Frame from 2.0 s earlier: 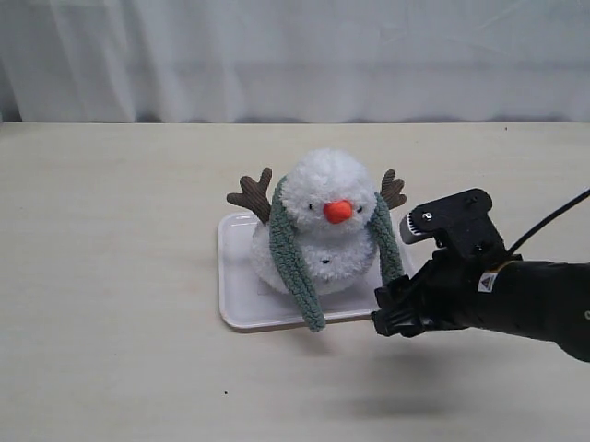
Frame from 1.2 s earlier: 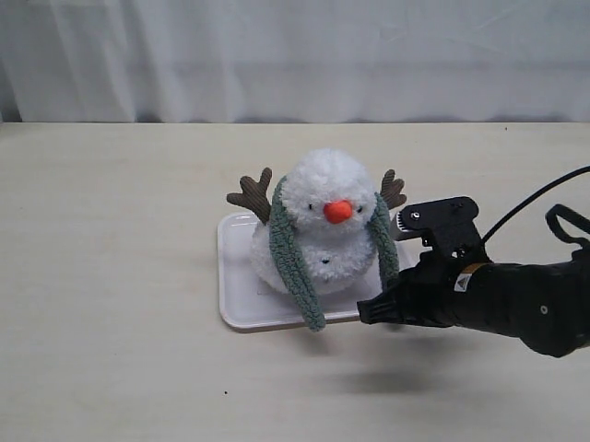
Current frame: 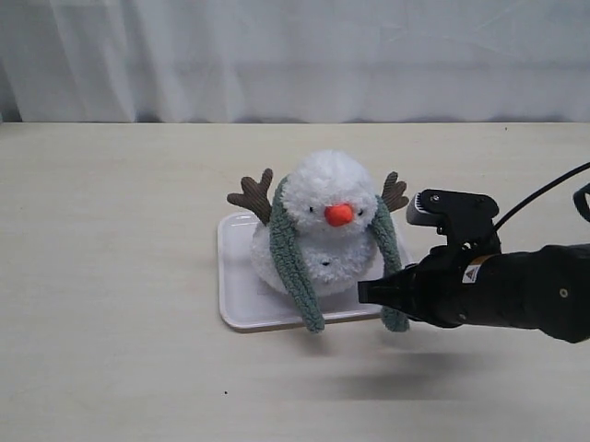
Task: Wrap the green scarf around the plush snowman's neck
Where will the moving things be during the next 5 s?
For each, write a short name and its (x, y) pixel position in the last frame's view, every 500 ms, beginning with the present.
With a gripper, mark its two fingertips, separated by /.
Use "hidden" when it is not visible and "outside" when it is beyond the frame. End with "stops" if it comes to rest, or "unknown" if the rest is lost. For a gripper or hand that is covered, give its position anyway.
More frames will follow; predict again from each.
robot's right gripper: (395, 296)/(399, 296) (383, 295)/(387, 295) (363, 299)/(366, 299) (333, 304)/(341, 303) (317, 306)/(349, 302) (310, 328)/(355, 320) (303, 384)/(347, 374) (309, 404)/(325, 399) (330, 285)/(333, 284) (460, 168)/(464, 166) outside

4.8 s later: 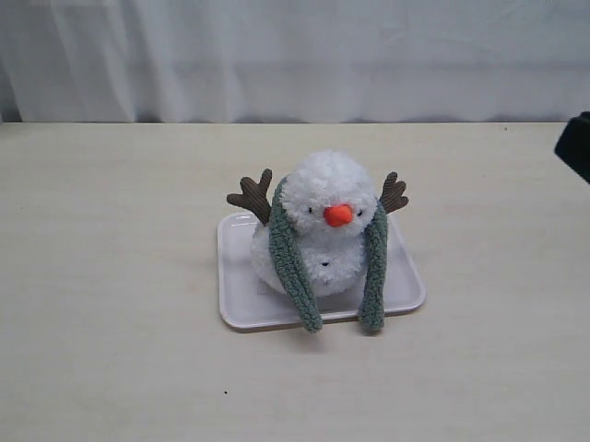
robot's right gripper: (558, 136)/(562, 134) outside outside outside outside outside outside outside outside outside outside

